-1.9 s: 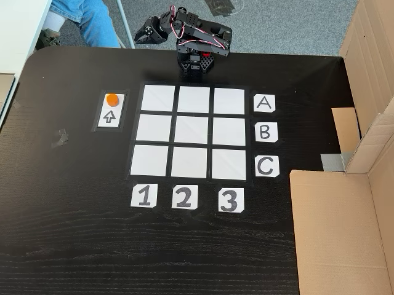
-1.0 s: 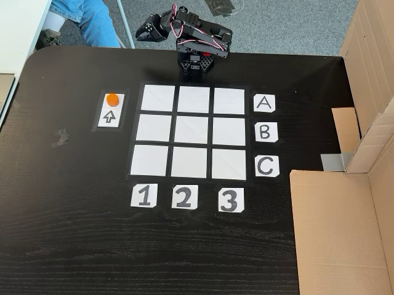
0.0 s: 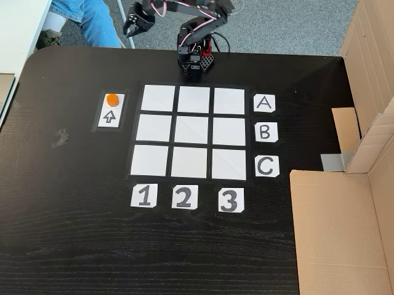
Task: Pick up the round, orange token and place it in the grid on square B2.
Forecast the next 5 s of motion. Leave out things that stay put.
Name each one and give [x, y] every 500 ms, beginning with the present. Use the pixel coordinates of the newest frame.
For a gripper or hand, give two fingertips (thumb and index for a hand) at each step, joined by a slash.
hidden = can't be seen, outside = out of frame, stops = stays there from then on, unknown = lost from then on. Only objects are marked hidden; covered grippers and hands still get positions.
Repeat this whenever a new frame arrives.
round orange token: [112, 100] [112, 100] [112, 100] [112, 100] [112, 100] [112, 100] [111, 100] [110, 97] [116, 90] [142, 87] [176, 96]
gripper: [126, 37]/[126, 37] [119, 44]/[114, 43] [113, 53]/[80, 61] [114, 68]/[83, 86] [116, 82]/[89, 104] [117, 90]/[90, 113] [115, 97]/[93, 117] [115, 101]/[110, 106] [113, 91]/[108, 95] [149, 87]/[147, 91] [178, 97]/[179, 102]

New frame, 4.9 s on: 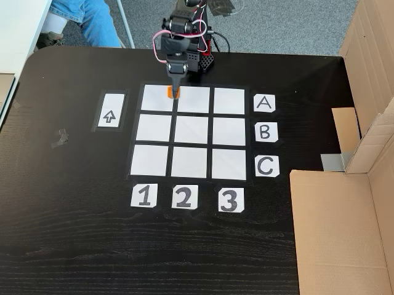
round orange token: [174, 92] [184, 109] [191, 119] [190, 122] [189, 125] stops
gripper: [175, 94]/[175, 99] [185, 109]/[185, 115] [192, 117]/[192, 124] [192, 121]/[192, 127] [190, 122]/[190, 134] [191, 115]/[190, 141] [167, 98]/[150, 108] [132, 61]/[127, 57] [137, 40]/[137, 40] stops

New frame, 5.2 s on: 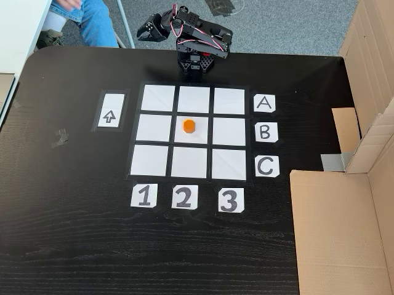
human hand: [81, 2]/[79, 8] [71, 8]/[72, 16] [66, 4]/[67, 13] outside outside outside outside outside outside outside outside

